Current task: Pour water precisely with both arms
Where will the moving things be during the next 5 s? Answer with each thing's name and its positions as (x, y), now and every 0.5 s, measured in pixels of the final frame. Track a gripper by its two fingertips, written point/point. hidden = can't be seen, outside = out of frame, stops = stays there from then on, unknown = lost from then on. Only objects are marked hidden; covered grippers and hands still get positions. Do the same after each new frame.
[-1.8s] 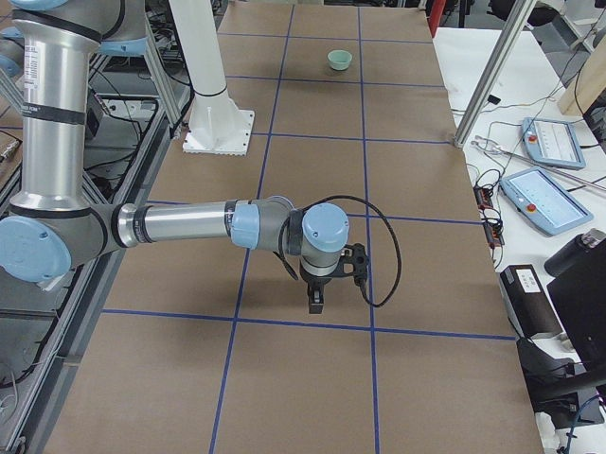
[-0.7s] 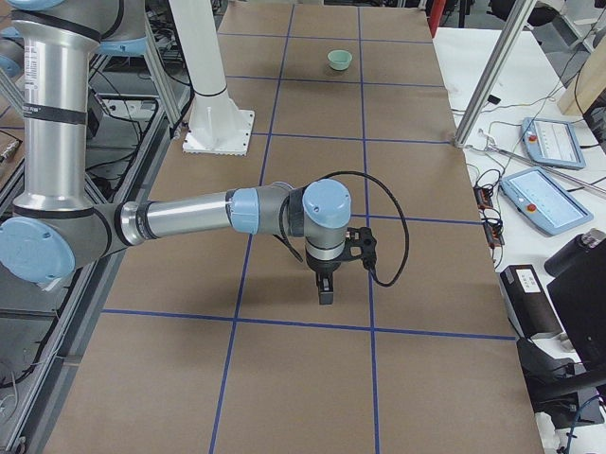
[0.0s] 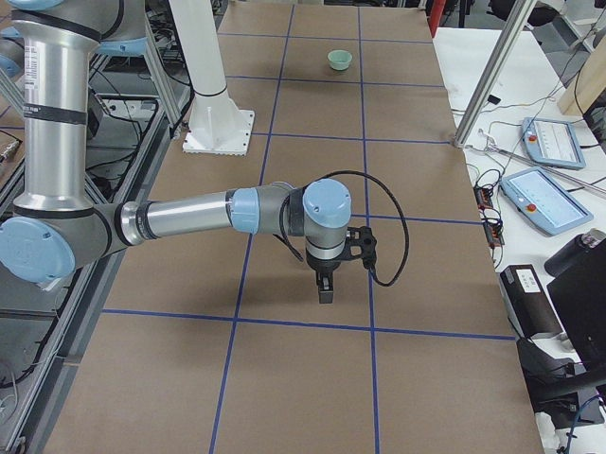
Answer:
pale green bowl: (340, 60) (340, 60) (340, 60) (340, 60) (340, 60) (340, 60) (340, 60) (340, 60) (340, 63) (337, 81) (334, 103)
robot's left gripper: outside outside outside/(337, 0) outside/(337, 2) (336, 17)/(335, 25) (339, 37)/(339, 45) (340, 47)/(341, 55) (337, 55)/(337, 61) (336, 61)/(336, 61) (339, 81)/(339, 82) (328, 116)/(328, 117)

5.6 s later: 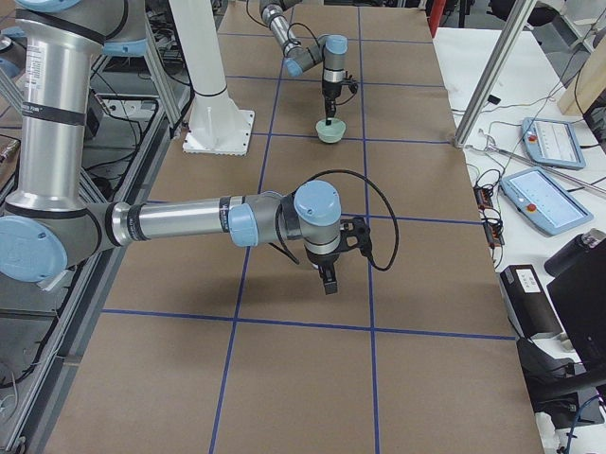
robot's left gripper: (328, 127)/(328, 127) (328, 126)/(328, 127) (328, 126)/(328, 127) (328, 116)/(330, 122) (328, 97)/(332, 104) (332, 90)/(336, 97) stops
robot's right gripper: (322, 256)/(330, 287) (322, 256)/(330, 287) (322, 256)/(330, 287) (324, 253)/(333, 283) (325, 233)/(334, 261) (311, 231)/(324, 255) (304, 251)/(319, 274) (300, 251)/(317, 272) (298, 251)/(315, 272) (303, 249)/(319, 270) (307, 246)/(323, 266)

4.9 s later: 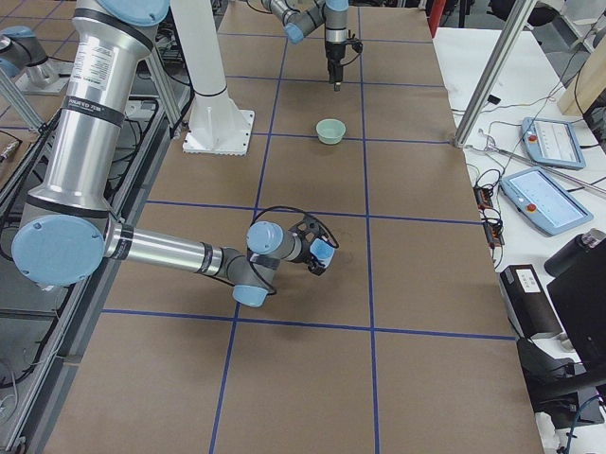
light blue cup: (322, 253) (322, 253) (322, 253) (322, 253) (322, 253) (323, 252) (323, 250) (324, 238) (328, 201) (331, 164) (332, 139)
robot's left gripper: (332, 86)/(336, 93) (332, 86)/(336, 93) (332, 86)/(336, 93) (332, 86)/(337, 92) (332, 85)/(337, 92) (332, 85)/(336, 91) (332, 85)/(336, 91) (333, 83)/(337, 90) (339, 76)/(343, 83) (346, 61)/(348, 68) (350, 50)/(350, 57)
robot's right gripper: (307, 246)/(323, 267) (309, 245)/(325, 265) (311, 244)/(326, 264) (312, 246)/(327, 266) (314, 246)/(328, 265) (314, 246)/(328, 264) (317, 246)/(329, 261) (319, 230)/(331, 245) (337, 191)/(348, 204) (336, 152)/(346, 164) (324, 133)/(333, 142)

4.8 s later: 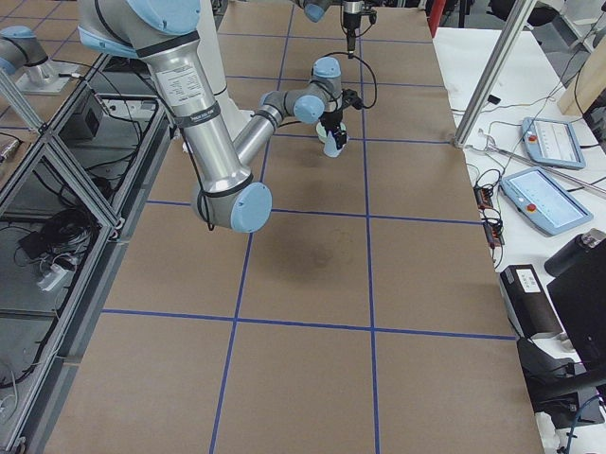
light blue cup: (333, 143) (330, 134) (328, 126) (332, 124) (335, 122) (337, 120) (338, 117) (339, 114) (340, 112) (341, 133) (342, 153)
robot's right gripper: (328, 138)/(338, 148) (324, 129)/(334, 136) (324, 127)/(336, 131) (327, 125)/(342, 125) (326, 128)/(341, 124) (330, 127)/(346, 121) (334, 127)/(349, 119) (335, 124)/(350, 116) (332, 117)/(347, 110) (334, 126)/(349, 125) (336, 147)/(350, 152)

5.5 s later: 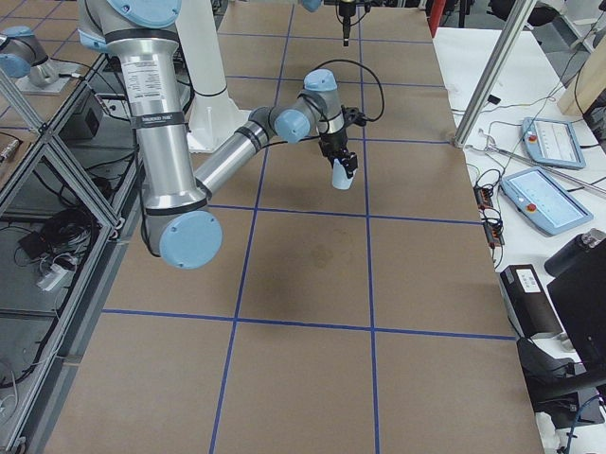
light blue cup: (343, 173) (338, 215) (339, 229) (340, 240) (340, 249) (337, 251) (334, 253) (332, 255) stops
robot's left gripper: (345, 41)/(345, 49) (345, 41)/(345, 48) (345, 41)/(345, 48) (344, 40)/(344, 47) (343, 40)/(343, 47) (343, 40)/(343, 47) (343, 40)/(343, 47) (343, 40)/(343, 47) (343, 40)/(343, 47) (343, 42)/(343, 49) (339, 63)/(340, 70)
robot's right gripper: (335, 180)/(348, 189) (331, 211)/(341, 226) (334, 230)/(340, 247) (339, 241)/(342, 259) (338, 241)/(339, 260) (332, 244)/(334, 262) (330, 246)/(332, 264) (328, 248)/(330, 266) (327, 245)/(330, 268) (326, 240)/(329, 265) (329, 242)/(333, 268)

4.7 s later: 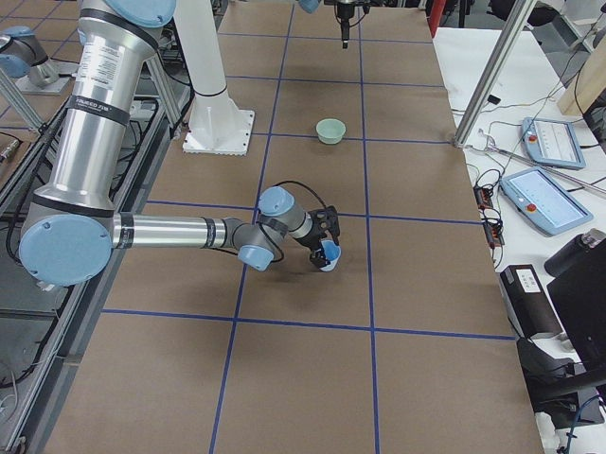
pale green bowl: (330, 131) (330, 131) (330, 131) (330, 131) (330, 131) (335, 104) (337, 81) (335, 63) (334, 47) stops
robot's left gripper: (343, 45)/(344, 52) (336, 73)/(338, 81) (331, 107)/(333, 117) (328, 119)/(330, 127) (329, 125)/(330, 128) (336, 108)/(336, 108) (336, 65)/(336, 65) (337, 46)/(337, 46) (335, 45)/(335, 46) (335, 46)/(334, 47) (342, 33)/(339, 39)
robot's right gripper: (326, 239)/(329, 264) (332, 243)/(337, 269) (350, 241)/(359, 269) stops

